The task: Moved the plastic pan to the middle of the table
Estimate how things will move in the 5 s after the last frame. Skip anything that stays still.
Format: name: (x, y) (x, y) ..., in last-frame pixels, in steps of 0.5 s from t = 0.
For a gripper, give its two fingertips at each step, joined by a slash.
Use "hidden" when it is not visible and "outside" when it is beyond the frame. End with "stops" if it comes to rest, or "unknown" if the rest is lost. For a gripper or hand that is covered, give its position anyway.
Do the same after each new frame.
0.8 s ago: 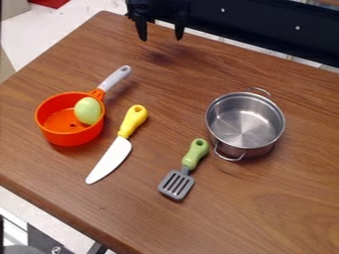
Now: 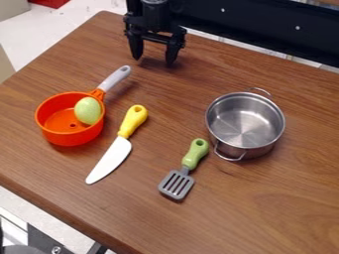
orange plastic pan with gray handle: (76, 113) (76, 113) (76, 113) (76, 113) (76, 113) (75, 113) (77, 103) (88, 79) (124, 61) (157, 71) (178, 92)
light green toy pear: (88, 111) (88, 111) (88, 111) (88, 111) (88, 111) (87, 111) (90, 101) (101, 76) (135, 56) (167, 67) (187, 88)
black robot gripper: (137, 58)/(169, 64) (127, 64)/(155, 72) (117, 71)/(140, 80) (108, 66)/(132, 80) (103, 76)/(128, 89) (104, 89)/(123, 98) (108, 83)/(120, 90) (113, 59)/(127, 65) (140, 41)/(154, 45) (165, 50)/(181, 53) (181, 69)/(198, 72)

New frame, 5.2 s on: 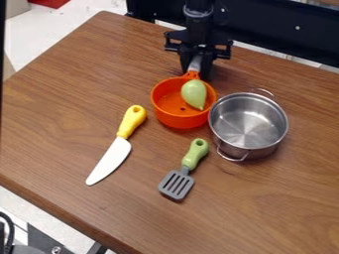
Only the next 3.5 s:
orange plastic pan with gray handle: (185, 98) (191, 92) stops
light green toy pear: (194, 94) (198, 87) stops
black robot gripper: (187, 75)/(204, 78) (186, 65)/(210, 69) (182, 64)/(218, 67) (173, 56)/(209, 57) (167, 50)/(203, 52) (161, 45)/(198, 47) (146, 44)/(182, 47) (118, 52)/(153, 55)

